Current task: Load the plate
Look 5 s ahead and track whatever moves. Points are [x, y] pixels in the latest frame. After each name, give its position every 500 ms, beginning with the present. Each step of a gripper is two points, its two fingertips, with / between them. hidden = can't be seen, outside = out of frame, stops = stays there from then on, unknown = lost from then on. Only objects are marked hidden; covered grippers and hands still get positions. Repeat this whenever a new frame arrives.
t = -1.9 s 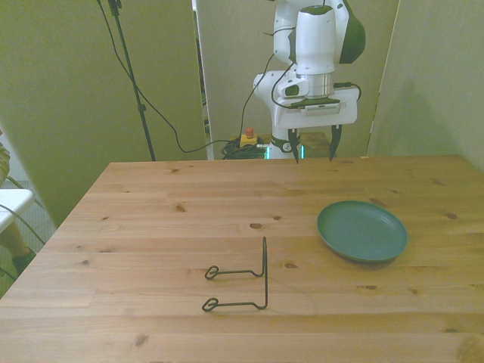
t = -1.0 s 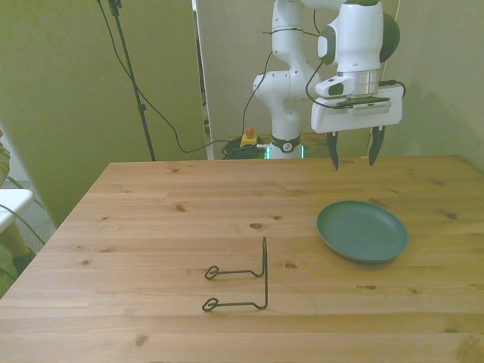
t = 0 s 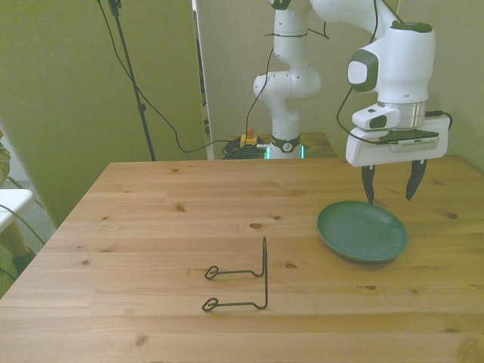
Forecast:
green plate: [362, 231] [362, 231] [362, 231] [362, 231] [363, 231] [366, 231] [373, 233] [373, 235] [367, 231] [359, 227] [358, 227]
robot gripper: [371, 204]/[408, 200] [378, 213]/[415, 209] [385, 221]/[421, 217] [391, 228]/[427, 224] [393, 233]/[429, 228] [396, 235]/[432, 231] [399, 233]/[434, 229] [397, 234]/[426, 231] [396, 232]/[413, 230] [396, 229]/[400, 228] [396, 228]/[400, 227]

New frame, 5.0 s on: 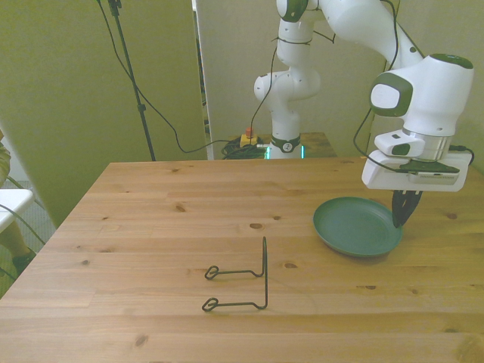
green plate: [358, 227] [350, 211] [342, 195] [334, 178] [301, 167] [268, 158] [239, 161] [221, 173] [232, 195] [246, 207] [249, 216]
robot gripper: [396, 228]/[400, 227] [387, 201]/[391, 200] [378, 174]/[382, 173] [368, 147]/[373, 146] [334, 132]/[338, 130] [300, 118]/[304, 116] [267, 115]/[272, 115] [244, 122]/[250, 123] [252, 142]/[257, 141] [262, 154]/[267, 152] [262, 163]/[266, 161]

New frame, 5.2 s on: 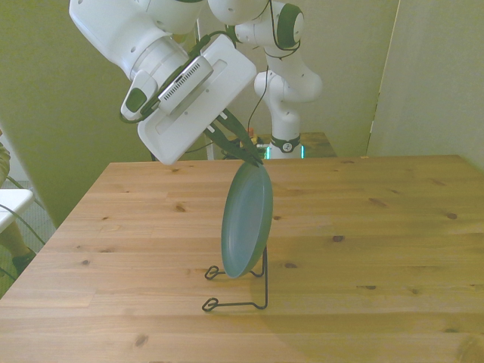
green plate: [247, 219] [242, 230] [240, 232] [241, 240] [247, 248] [250, 252] [250, 248] [250, 244] [247, 244] [246, 248] [250, 258]
robot gripper: [259, 166]/[262, 164] [252, 177]/[256, 175] [249, 178]/[253, 176] [247, 186]/[252, 184] [254, 194]/[258, 191] [257, 198]/[262, 195] [259, 195]/[263, 193] [261, 193]/[264, 190] [256, 194]/[260, 191] [250, 196]/[254, 193] [241, 200]/[252, 185]

